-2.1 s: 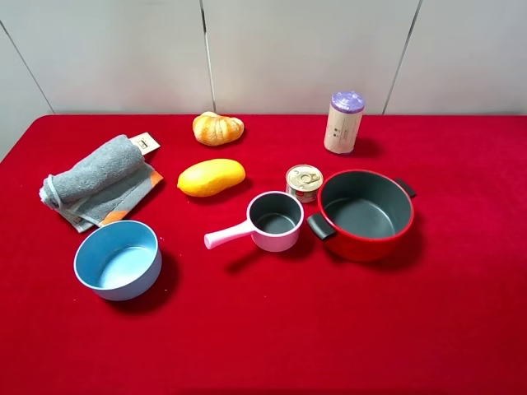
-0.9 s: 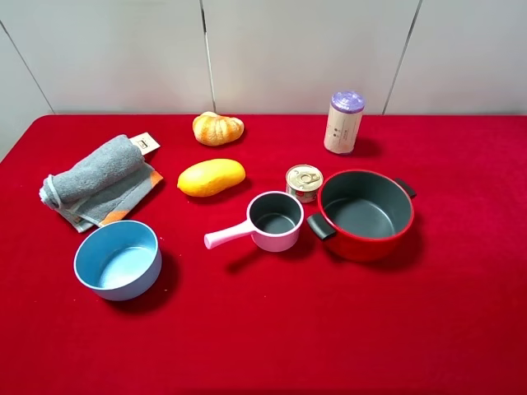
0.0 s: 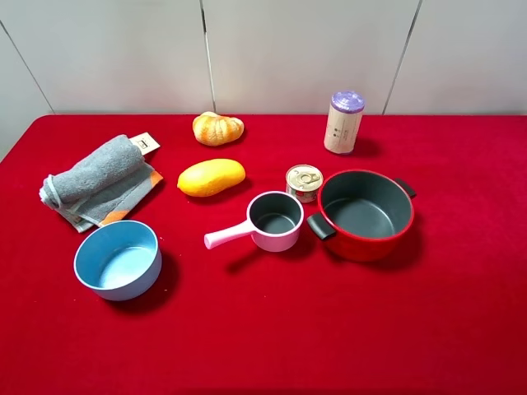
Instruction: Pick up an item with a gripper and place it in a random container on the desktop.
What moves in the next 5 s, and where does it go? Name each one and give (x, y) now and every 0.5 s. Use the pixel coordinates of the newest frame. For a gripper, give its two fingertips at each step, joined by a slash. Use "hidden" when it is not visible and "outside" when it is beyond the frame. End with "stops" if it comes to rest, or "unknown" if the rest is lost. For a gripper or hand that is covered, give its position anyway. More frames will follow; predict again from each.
black robot gripper: outside outside (524, 95)/(497, 74) (472, 91)/(447, 71) (421, 87)/(397, 67) (385, 75)/(364, 60) (355, 74)/(336, 61) (339, 90)/(324, 79) (331, 108)/(320, 95) (333, 113)/(323, 99) (335, 117)/(327, 101)

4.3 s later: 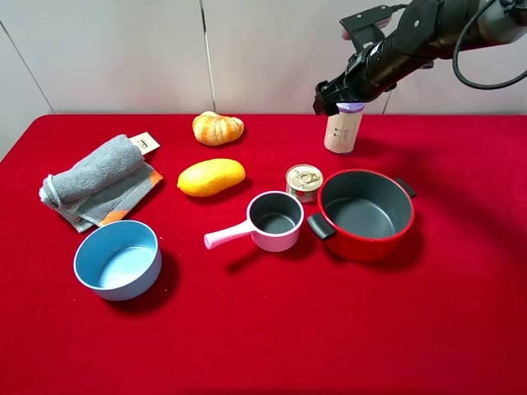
purple bag roll with paper label: (344, 123) (344, 123) (344, 123) (344, 123) (344, 123) (344, 123) (344, 123) (347, 111) (329, 96) (275, 100) (204, 136)
black robot gripper: (333, 112)/(322, 98) (335, 115)/(325, 100) (337, 119)/(329, 103) (338, 121)/(331, 105) (338, 121)/(331, 105) (342, 118)/(336, 106) (343, 118)/(337, 106) (347, 105)/(339, 92) (331, 87)/(322, 77) (280, 89)/(267, 80) (207, 125)/(194, 113)

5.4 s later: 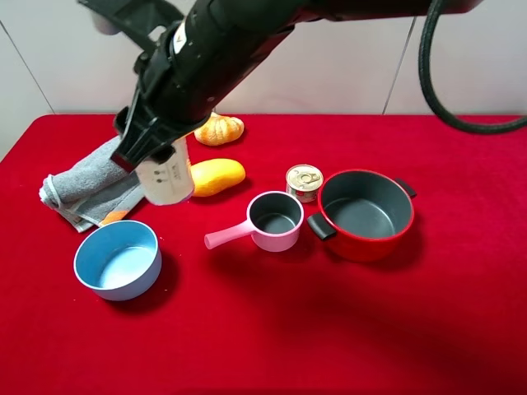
purple bag roll with paper label: (161, 168) (133, 201) (111, 226) (108, 234) (105, 241) (105, 247) (105, 248) stops
black robot gripper: (161, 158)/(144, 142) (130, 198)/(112, 176) (107, 231)/(89, 205) (105, 242)/(88, 214) (103, 253)/(86, 223) (103, 263)/(88, 230) (103, 266)/(87, 230) (94, 274)/(76, 235) (95, 273)/(73, 238) (98, 271)/(70, 242) (152, 264)/(119, 240)

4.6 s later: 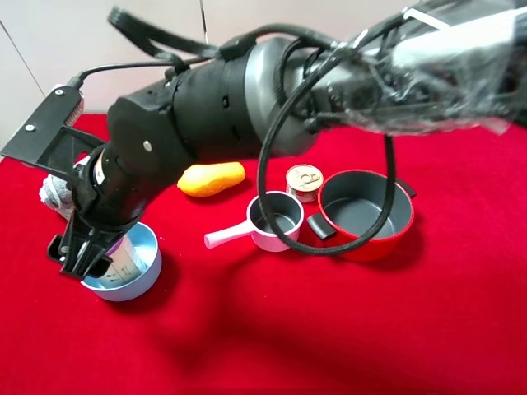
black robot gripper: (99, 271)/(70, 242) (159, 264)/(126, 240) (220, 256)/(182, 237) (294, 254)/(254, 240) (378, 255)/(334, 244) (457, 263)/(404, 243) (515, 284)/(457, 250) outside outside outside outside

